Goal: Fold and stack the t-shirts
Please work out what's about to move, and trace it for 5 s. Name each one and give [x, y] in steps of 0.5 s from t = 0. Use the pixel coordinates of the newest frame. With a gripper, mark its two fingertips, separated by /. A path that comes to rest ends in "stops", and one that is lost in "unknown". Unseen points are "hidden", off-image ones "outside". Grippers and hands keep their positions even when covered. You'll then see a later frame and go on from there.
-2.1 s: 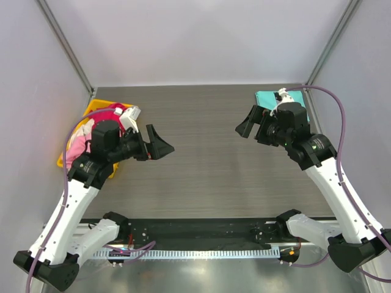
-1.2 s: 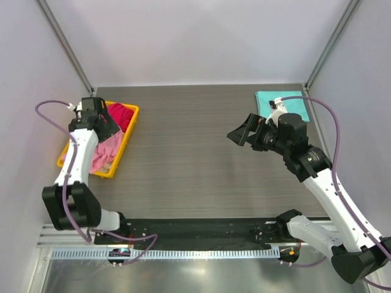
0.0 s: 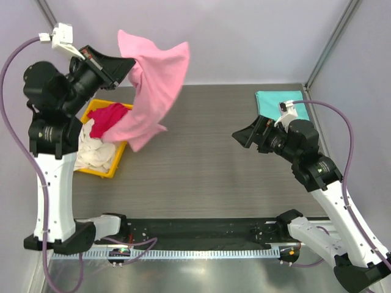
pink t-shirt: [150, 89] [205, 165] [209, 171] [209, 171] [209, 171] [209, 171] [208, 169] [208, 154] [224, 137] [228, 168] [215, 164]
robot's left gripper: [135, 59]/[135, 59] [172, 160]/[178, 157] [177, 172]/[188, 170] [190, 177]/[201, 177] [197, 183]/[209, 183] [217, 176]/[228, 177] [222, 184]/[222, 184] [190, 126]/[190, 126] [146, 115]/[146, 115] [142, 140]/[142, 140] [144, 164]/[144, 164]
robot's right gripper: [234, 134]/[250, 137] [236, 143]/[252, 149] [237, 162]/[246, 167] [233, 170]/[241, 174] [237, 170]/[237, 170] [238, 166]/[238, 166] [239, 168]/[239, 168] [259, 143]/[259, 143] [292, 110]/[292, 110] [291, 104]/[291, 104] [236, 89]/[236, 89]

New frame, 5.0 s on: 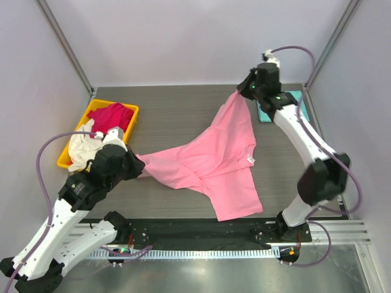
pink t-shirt: [215, 164] [213, 161] [210, 153] [209, 154] [209, 154] [209, 154] [206, 150] [206, 149] [206, 149] [206, 148] [201, 135]
robot's left gripper: [144, 163]/[144, 163] [148, 163]/[148, 163] [151, 163]/[151, 163] [155, 162]/[155, 162] [157, 163]/[157, 163] [156, 163]/[156, 163] [153, 161]/[153, 161] [150, 154]/[150, 154] [151, 160]/[151, 160] [153, 161]/[153, 161] [167, 109]/[167, 109]
robot's right gripper: [239, 87]/[239, 87] [215, 84]/[215, 84] [213, 69]/[213, 69] [226, 87]/[238, 92] [251, 171]/[259, 177] [251, 196]/[257, 202] [242, 173]/[248, 178] [243, 162]/[250, 165] [254, 180]/[262, 183] [263, 181]/[264, 181] [282, 106]/[282, 106]

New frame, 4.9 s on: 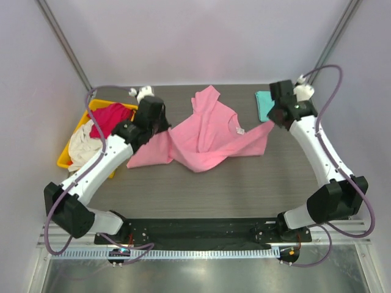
pink t-shirt: [200, 136] [207, 134] [208, 140] [208, 140] [208, 140] [208, 140] [208, 140] [209, 138] [207, 139] [191, 175] [195, 155]
robot's left gripper: [166, 121]/[166, 121] [152, 163]/[156, 162] [150, 151]/[160, 147] [158, 153]/[167, 147] [160, 153]/[164, 148] [162, 157]/[163, 156] [159, 150]/[159, 150] [143, 151]/[143, 151] [105, 145]/[105, 145] [91, 136]/[91, 136] [139, 86]/[139, 86]
robot's right gripper: [277, 118]/[277, 118] [273, 139]/[273, 139] [263, 154]/[263, 154] [258, 158]/[258, 158] [257, 157]/[257, 157] [257, 156]/[257, 156] [257, 157]/[257, 157] [267, 151]/[267, 151] [297, 126]/[297, 126] [301, 122]/[301, 122] [265, 79]/[265, 79]

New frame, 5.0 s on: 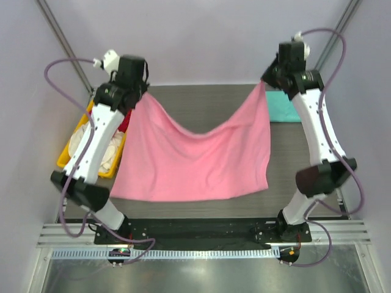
pink t-shirt: [195, 155] [229, 73] [200, 117] [202, 138] [204, 140] [208, 144] [207, 144] [205, 139] [205, 135] stops
robot's left gripper: [139, 85]/[139, 85] [110, 54]/[110, 54] [129, 155]/[129, 155] [132, 179]/[132, 179] [131, 181]/[131, 181] [135, 183]/[135, 183] [133, 176]/[133, 176] [131, 164]/[131, 164] [128, 158]/[128, 158] [129, 158]/[129, 158] [133, 151]/[133, 151]
robot's right gripper: [265, 78]/[265, 78] [323, 24]/[323, 24] [280, 146]/[280, 146] [281, 170]/[281, 170] [290, 178]/[290, 178] [290, 181]/[290, 181] [281, 159]/[281, 159] [274, 137]/[274, 137] [272, 126]/[272, 126] [268, 120]/[268, 120] [262, 114]/[262, 114]

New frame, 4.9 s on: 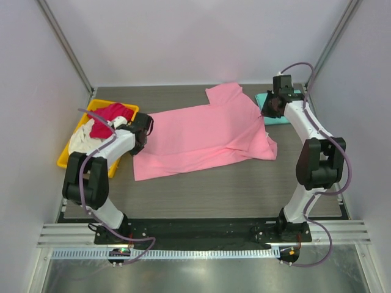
pink t-shirt: [205, 135] [205, 135] [205, 135] [205, 135] [205, 135] [211, 140] [217, 145] stops
robot's left gripper: [132, 151]/[132, 151] [132, 152]/[133, 151] [137, 147]/[145, 142] [148, 168]/[157, 162] [143, 173]/[151, 168] [141, 173]/[149, 168] [141, 181]/[149, 176] [146, 161]/[157, 155] [153, 157]/[163, 152] [147, 158]/[157, 153] [143, 164]/[152, 160]
robot's right gripper: [263, 115]/[263, 115] [257, 113]/[257, 113] [245, 119]/[252, 120] [262, 147]/[268, 150] [265, 152]/[271, 156] [272, 154]/[272, 154] [282, 172]/[284, 173] [271, 151]/[277, 156] [259, 160]/[265, 165] [259, 161]/[259, 161] [253, 149]/[253, 150]

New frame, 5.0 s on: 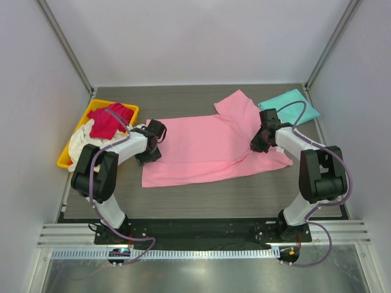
pink t-shirt: [216, 145] [216, 145] [216, 145] [222, 148] [224, 149] [224, 149] [222, 150] [219, 152] stops
robot's left gripper: [143, 164]/[152, 160] [144, 158]/[154, 153] [151, 164]/[161, 159] [146, 172]/[156, 167] [154, 159]/[165, 155] [158, 160]/[168, 156] [154, 164]/[163, 159] [150, 168]/[159, 163] stops
robot's right gripper: [253, 149]/[253, 149] [259, 153]/[262, 156] [277, 159]/[281, 162] [289, 172]/[293, 176] [271, 155]/[278, 160] [264, 157]/[271, 162] [261, 162]/[264, 164] [256, 153]/[258, 155] [255, 153]/[257, 154] [255, 156]/[257, 157] [250, 152]/[250, 152]

